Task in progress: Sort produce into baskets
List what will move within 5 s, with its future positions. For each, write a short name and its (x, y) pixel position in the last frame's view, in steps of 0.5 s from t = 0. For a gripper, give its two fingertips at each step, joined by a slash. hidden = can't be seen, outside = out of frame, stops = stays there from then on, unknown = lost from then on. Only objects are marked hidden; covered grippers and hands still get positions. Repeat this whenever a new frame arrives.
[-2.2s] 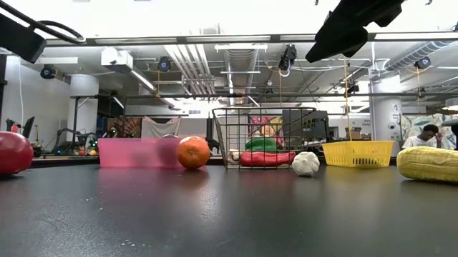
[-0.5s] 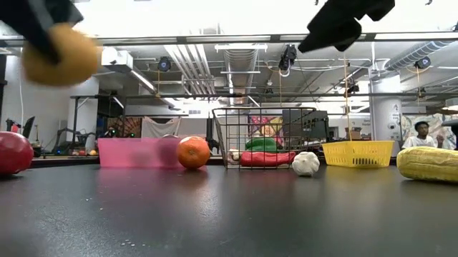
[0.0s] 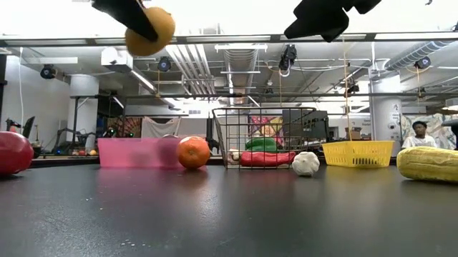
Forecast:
yellow-orange fruit: (150, 31) (164, 66) (144, 106) (134, 121) (131, 129) (127, 136) (129, 140) (143, 152) stops
left gripper: (155, 40)/(152, 26) (169, 74)/(160, 62) (154, 111)/(137, 104) (145, 126)/(125, 119) (141, 133)/(122, 127) (137, 141)/(119, 134) (137, 142)/(119, 136) (139, 140)/(118, 137) (154, 97)/(136, 98) (172, 44)/(158, 50) (169, 43)/(158, 48)
right gripper: (285, 33)/(289, 39) (282, 36)/(286, 41) (280, 38)/(284, 43) (281, 38)/(285, 44) (281, 38)/(285, 44) (281, 38)/(285, 44) (280, 38)/(285, 43) (280, 37)/(284, 42) (287, 51)/(291, 56) (295, 70)/(300, 73) (308, 111)/(313, 114)

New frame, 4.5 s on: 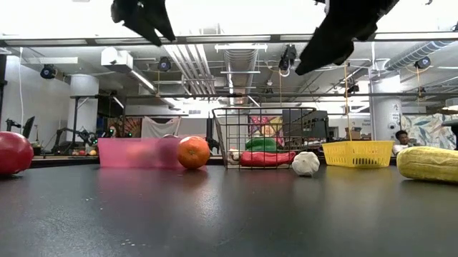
white garlic bulb: (306, 164) (306, 164) (305, 164) (301, 150) (294, 128) (252, 71) (242, 100) (241, 126) (239, 134) (237, 152) (237, 155)
left gripper: (173, 41)/(160, 46) (169, 43)/(158, 48) (169, 51)/(157, 53) (166, 56)/(155, 58) (161, 62)/(150, 64) (131, 81)/(128, 78) (128, 82)/(125, 81) (129, 81)/(125, 81) (130, 81)/(126, 81) (134, 79)/(131, 79) (143, 74)/(139, 74)
right gripper: (296, 71)/(301, 74) (309, 114)/(314, 117) (306, 161)/(309, 156) (300, 151)/(304, 146) (291, 126)/(296, 123) (249, 67)/(255, 66) (237, 96)/(243, 95) (236, 123)/(242, 121) (235, 122)/(241, 121) (246, 95)/(252, 99) (271, 38)/(275, 49)

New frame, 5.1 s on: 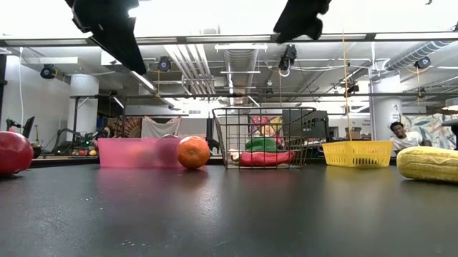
yellow corn cob: (432, 164) (432, 164) (432, 164) (432, 164) (432, 164) (431, 164) (429, 164) (427, 164) (371, 104) (278, 59) (249, 66)
left gripper: (145, 74)/(140, 74) (147, 74)/(143, 74) (153, 69)/(149, 70) (155, 71)/(150, 72) (157, 72)/(152, 73) (159, 74)/(154, 75) (160, 74)/(155, 75) (160, 74)/(155, 75) (160, 74)/(157, 74) (132, 86)/(127, 86) (106, 87)/(101, 87)
right gripper: (274, 31)/(278, 43) (324, 55)/(327, 54) (395, 64)/(391, 63) (422, 88)/(418, 86) (442, 110)/(437, 107) (438, 137)/(431, 131) (433, 168)/(426, 156) (417, 178)/(414, 166) (328, 108)/(334, 99) (254, 57)/(263, 52) (234, 63)/(242, 59)

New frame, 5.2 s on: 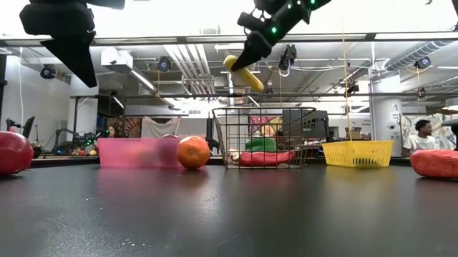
yellow corn cob: (243, 74) (255, 114) (266, 118) hidden hidden hidden hidden hidden hidden hidden hidden
left gripper: (95, 86)/(90, 86) (97, 86)/(92, 86) (97, 86)/(92, 86) (97, 86)/(92, 86) (99, 86)/(94, 86) (58, 91)/(63, 90) outside outside outside (0, 139)/(1, 126) (0, 152)/(4, 138)
right gripper: (232, 71)/(239, 67) (239, 111)/(246, 108) (253, 120)/(259, 115) (258, 123)/(260, 121) (260, 113)/(263, 111) (269, 74)/(273, 77) (277, 56)/(282, 58) (282, 39)/(286, 41) (280, 35)/(285, 38) stops

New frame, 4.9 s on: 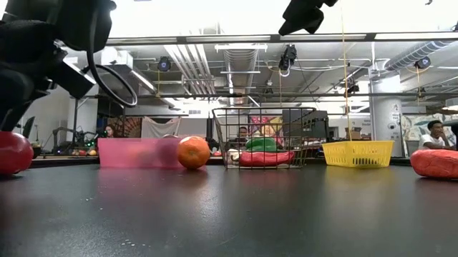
red tomato: (11, 153) (11, 152) (10, 152) (40, 141) (159, 39) hidden hidden hidden hidden hidden hidden
left gripper: (0, 151)/(3, 137) (0, 154)/(9, 142) (0, 154)/(7, 144) (35, 135)/(46, 126) (143, 28)/(159, 25) outside outside outside outside outside outside
right gripper: (279, 32)/(283, 35) (278, 31)/(283, 34) (278, 31)/(282, 34) (278, 35)/(283, 38) (264, 17)/(268, 21) outside outside outside outside outside outside

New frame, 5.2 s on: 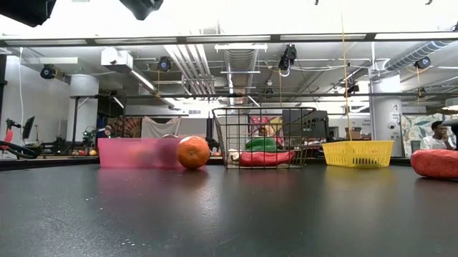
red tomato: hidden hidden hidden (249, 1) (250, 2) (251, 2) (254, 2) (253, 2) (245, 7) (219, 31) (194, 55)
left gripper: outside outside outside (241, 0)/(235, 0) (243, 0)/(236, 1) (245, 0)/(237, 1) (249, 0)/(240, 1) (247, 0)/(238, 0) (240, 4)/(231, 4) (218, 26)/(209, 25) (196, 48)/(188, 47)

